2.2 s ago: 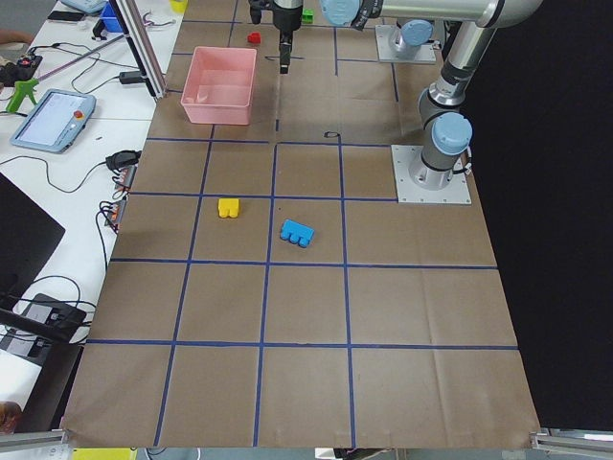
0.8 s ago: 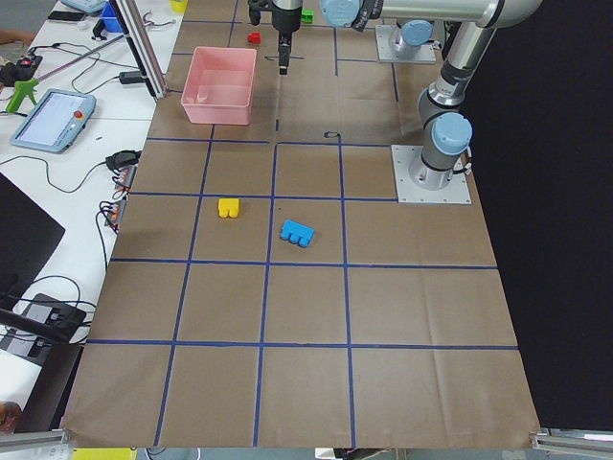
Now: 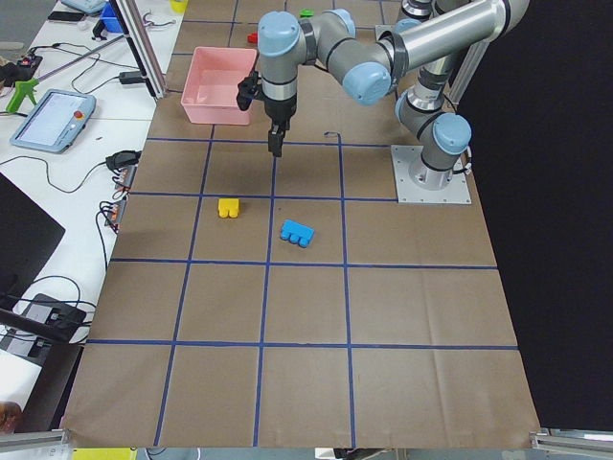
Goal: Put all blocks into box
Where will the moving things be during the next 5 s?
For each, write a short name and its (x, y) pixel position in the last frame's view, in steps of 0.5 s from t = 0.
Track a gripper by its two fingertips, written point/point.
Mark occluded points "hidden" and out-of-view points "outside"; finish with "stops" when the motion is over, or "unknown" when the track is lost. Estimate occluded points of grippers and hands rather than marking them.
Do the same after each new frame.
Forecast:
blue block: (297, 233) (297, 233) (297, 233) (297, 233) (297, 233) (297, 233) (297, 233) (297, 233) (298, 234) (284, 207) (263, 167)
robot's left gripper: (277, 157)/(285, 132) (272, 191)/(290, 168) (273, 204)/(292, 181) (269, 225)/(284, 203) (278, 232)/(291, 211) (282, 238)/(295, 217) (283, 240)/(296, 218) (286, 243)/(298, 222) (288, 241)/(297, 225) (283, 238)/(291, 224) (259, 207)/(268, 192)
robot's right gripper: outside outside outside outside (307, 3)/outside (307, 12)/(308, 1) (309, 15)/(309, 5) (309, 18)/(310, 8) stops

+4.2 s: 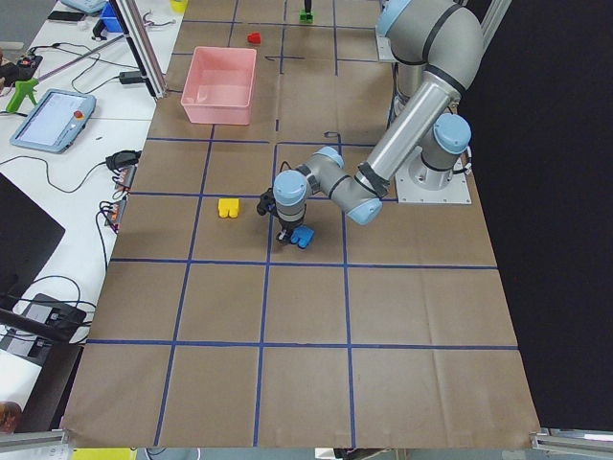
blue block: (298, 234) (277, 194) (256, 154) (236, 114) (229, 100) (223, 87) (219, 81) (220, 93) (221, 101) hidden hidden
green block: (306, 16) (303, 11) (300, 5) (297, 0) hidden hidden hidden hidden hidden hidden (226, 68)
robot's left gripper: (288, 240)/(296, 225) (277, 233)/(286, 218) (248, 190)/(257, 174) (229, 124)/(232, 109) (223, 73)/(223, 60) (217, 78)/(217, 66) (213, 85)/(214, 72) (212, 74)/(212, 56) (202, 92)/(203, 72) (198, 152)/(200, 129) (204, 194)/(206, 169)
robot's right gripper: (310, 20)/(311, 10) (310, 20)/(310, 10) (308, 16)/(309, 10) (301, 3)/outside outside outside outside outside (232, 26)/(241, 23) (226, 54)/(236, 51) (220, 58)/(234, 53)

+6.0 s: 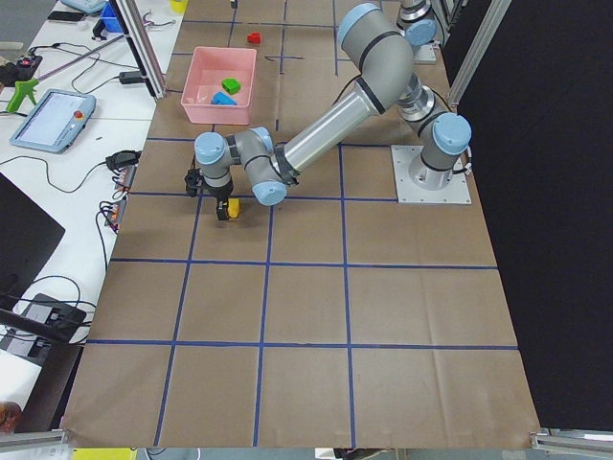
yellow block: (228, 208) (228, 208) (224, 192) (219, 168) (214, 145) (216, 90) (219, 78) (222, 88) (223, 94) stops
red block: (254, 38) (254, 38) (254, 38) (254, 38) (254, 38) hidden hidden hidden hidden hidden (238, 24)
robot's left gripper: (226, 219)/(228, 196) (230, 220)/(232, 198) (231, 216)/(232, 202) (227, 206)/(228, 191) (215, 156)/(218, 141) (218, 97)/(218, 85) (224, 73)/(222, 63) (221, 84)/(220, 73) (214, 80)/(214, 63) (224, 76)/(227, 58) (260, 75)/(264, 56)
robot's right gripper: (236, 9)/outside (246, 14)/(249, 2) (253, 24)/(255, 12) (255, 31)/(257, 19) (254, 39)/(256, 27) (257, 46)/(259, 35) (259, 46)/(260, 41) (254, 40)/(255, 35) (242, 15)/(243, 11) (244, 4)/(246, 0) (241, 31)/(245, 28)

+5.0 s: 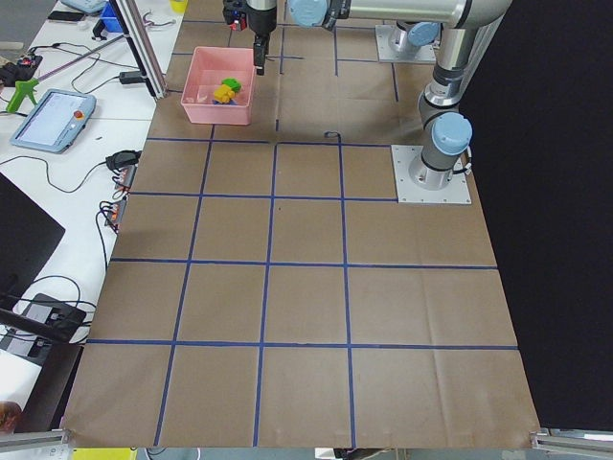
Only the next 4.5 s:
red block: (238, 24) (230, 52) (236, 67) (242, 83) (246, 93) stops
robot's left gripper: (260, 75)/(264, 56) (273, 69)/(278, 51) stops
robot's right gripper: (241, 31)/(245, 28) (233, 59)/(239, 57) (231, 65)/(243, 59) (233, 49)/(244, 42) (252, 4)/outside outside outside stops

